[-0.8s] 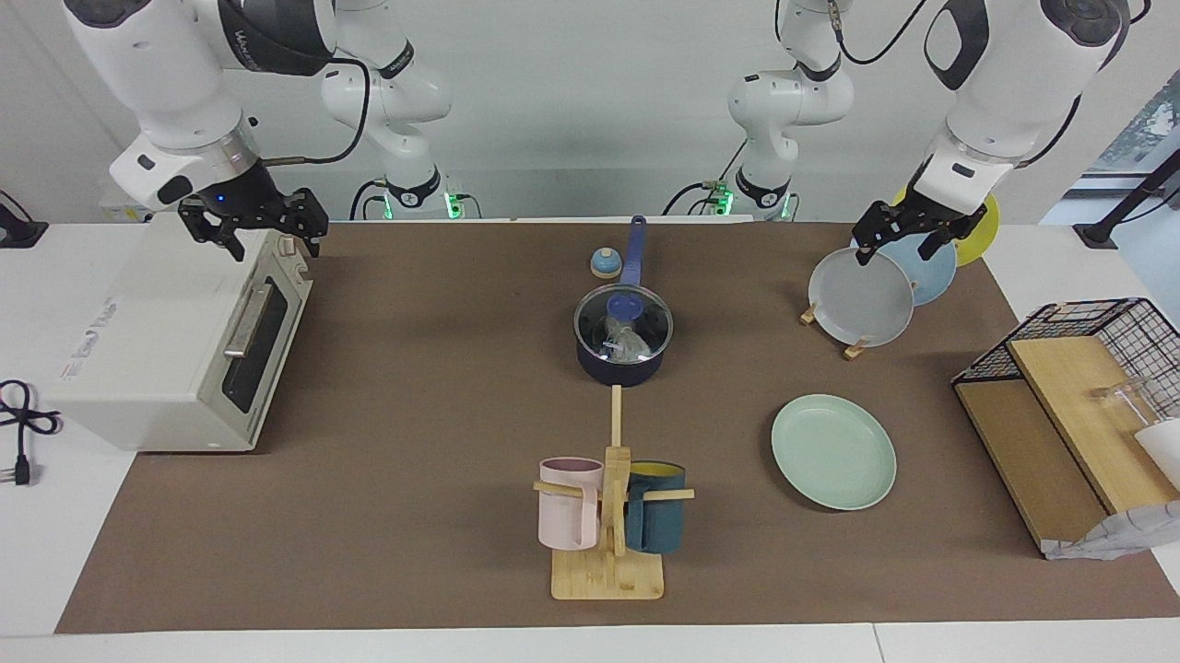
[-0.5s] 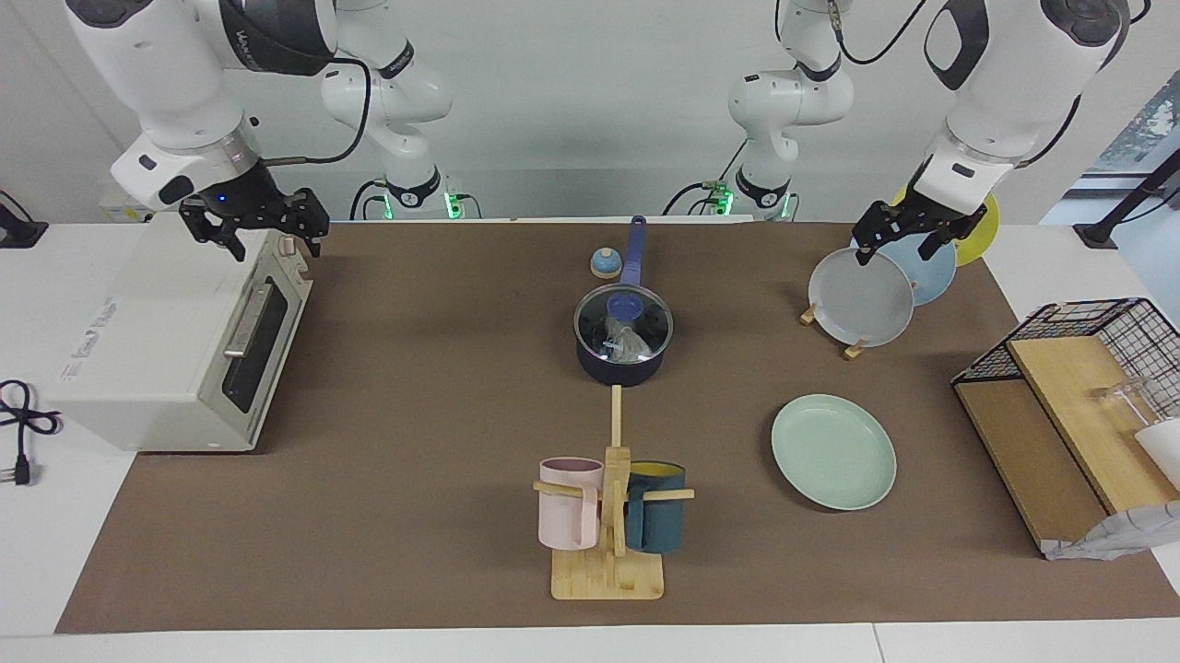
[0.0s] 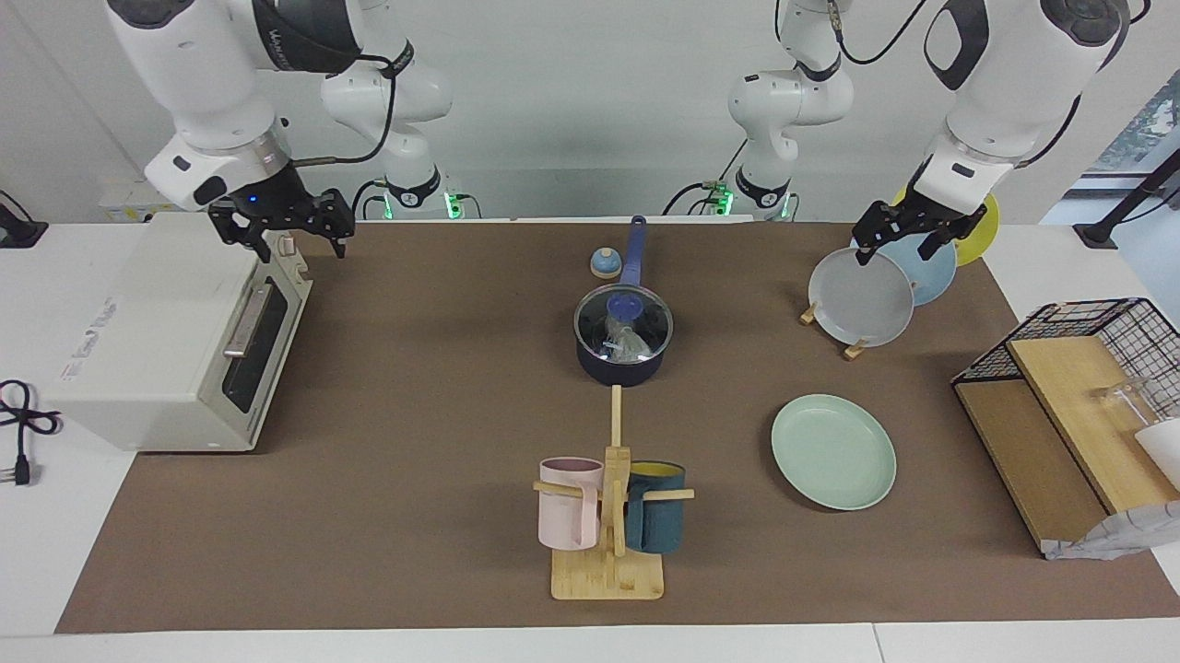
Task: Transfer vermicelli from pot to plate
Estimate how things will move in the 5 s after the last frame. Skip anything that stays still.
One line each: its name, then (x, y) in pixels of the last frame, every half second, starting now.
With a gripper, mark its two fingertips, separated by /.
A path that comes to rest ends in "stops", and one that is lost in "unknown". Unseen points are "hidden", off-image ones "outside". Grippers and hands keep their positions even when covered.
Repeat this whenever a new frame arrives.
glass lid with blue knob: (623, 322) (623, 322) (623, 322) (623, 322) (623, 322) (623, 322) (622, 322) (613, 324) (596, 329) (490, 364) (398, 401)
robot's left gripper: (866, 261)/(924, 254) (866, 261)/(924, 254) (866, 261)/(924, 254) (866, 261)/(924, 254) (866, 261)/(924, 254) (866, 261)/(924, 254) (866, 261)/(924, 254) (866, 261)/(924, 254) (864, 261)/(923, 254) (785, 265)/(842, 260) (604, 309)/(652, 306)
robot's right gripper: (272, 258)/(341, 254) (440, 272)/(503, 270) (551, 295)/(610, 294) (603, 300)/(657, 301) (602, 311)/(654, 313) (600, 314)/(649, 316) (603, 316)/(647, 318) (607, 317)/(643, 318) (581, 318)/(618, 317) (459, 354)/(500, 347) (369, 399)/(411, 386)

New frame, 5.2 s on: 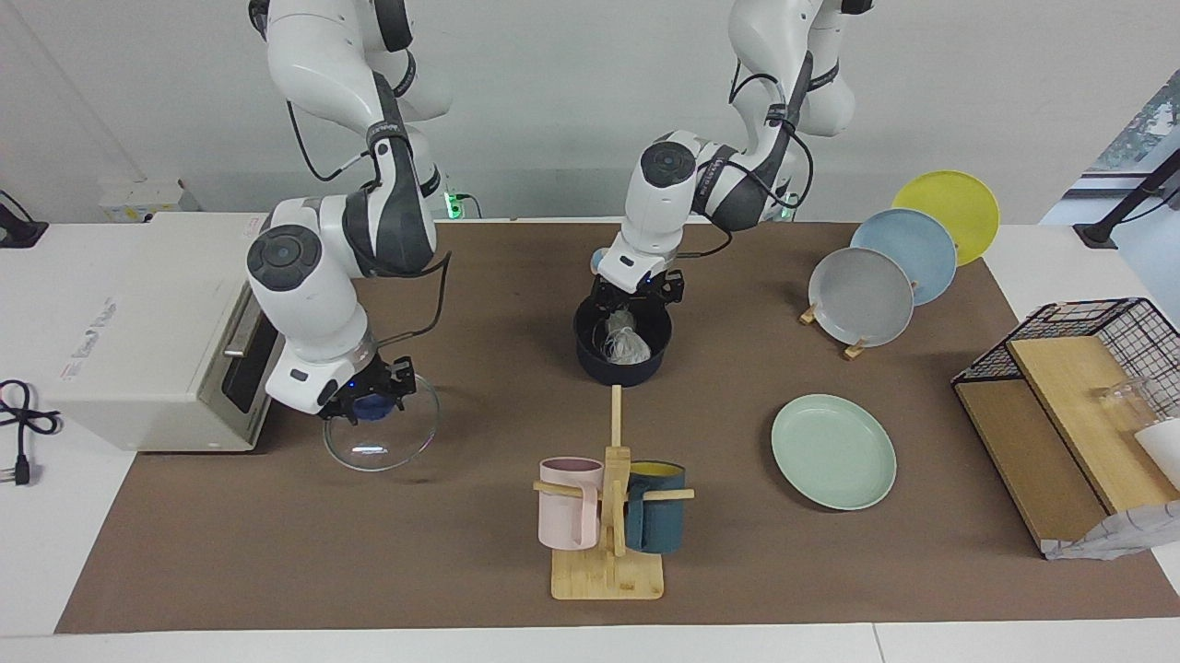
glass lid with blue knob: (380, 422) (385, 445) stops
white vermicelli bundle: (625, 341) (625, 341) (625, 341) (626, 339) (730, 328) (836, 390) (845, 444) (843, 459) stops
robot's left gripper: (607, 320)/(655, 316) (599, 328)/(645, 325) (603, 335)/(635, 333) (621, 331)/(629, 330) (727, 298)/(736, 297) (851, 379)/(859, 378) (843, 425)/(850, 425) (839, 442)/(852, 442) (855, 377)/(908, 373) (865, 266)/(923, 261) (853, 259)/(911, 254)
robot's right gripper: (357, 421)/(398, 408) (363, 452)/(402, 440) (362, 451)/(407, 436) (332, 406)/(393, 389) (293, 294)/(361, 281) (274, 264)/(343, 254) (269, 254)/(336, 245) (262, 253)/(329, 245) (250, 258)/(318, 251) stops

